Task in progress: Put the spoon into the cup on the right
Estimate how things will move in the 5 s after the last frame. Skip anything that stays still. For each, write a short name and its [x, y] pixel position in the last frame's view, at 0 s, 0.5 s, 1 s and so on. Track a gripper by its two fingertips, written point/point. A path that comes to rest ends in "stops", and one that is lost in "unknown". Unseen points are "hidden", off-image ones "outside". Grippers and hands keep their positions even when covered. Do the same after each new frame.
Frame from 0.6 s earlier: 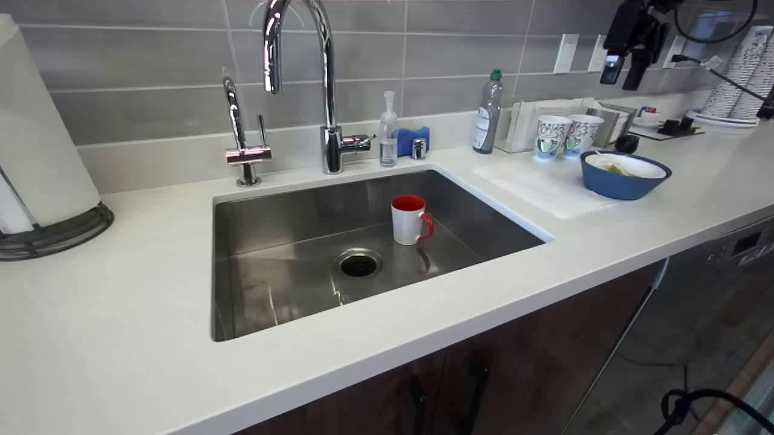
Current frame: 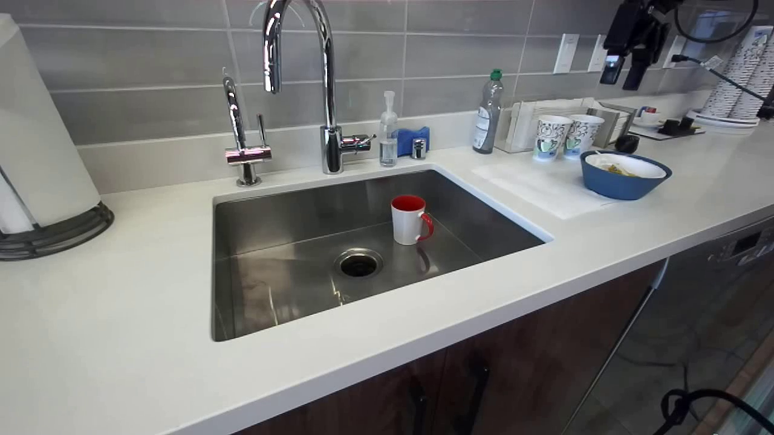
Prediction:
white plastic spoon: [618, 167] [618, 167] [618, 167] [618, 167] [618, 167] [618, 167] [618, 167] [618, 167] [619, 164] [620, 143] [611, 108]
gripper: [630, 90]/[609, 85] [649, 93]/[623, 92] [655, 120]/[624, 122] [633, 141]/[608, 144] [617, 150]/[604, 152] [614, 156]/[603, 157] [613, 155]/[599, 157] [608, 159]/[598, 160] [604, 159]/[600, 160] [605, 130]/[601, 130] [604, 90]/[599, 90]

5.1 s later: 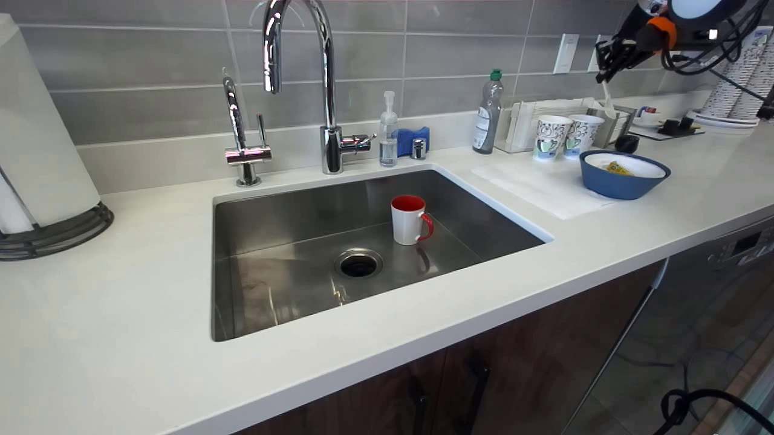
white plastic spoon: [608, 99] [636, 60] [649, 39] [644, 43] [628, 56] [602, 98] [590, 116] [582, 127] stops
gripper: [603, 80]/[599, 80] [639, 29]/[634, 29] [650, 18]/[645, 18] [652, 19]/[646, 19] [640, 21]/[635, 21] [604, 75]/[599, 75] [595, 92]/[590, 92] [588, 106]/[582, 107] [592, 101]/[570, 103] [622, 103]/[587, 108] [639, 112]/[603, 119]

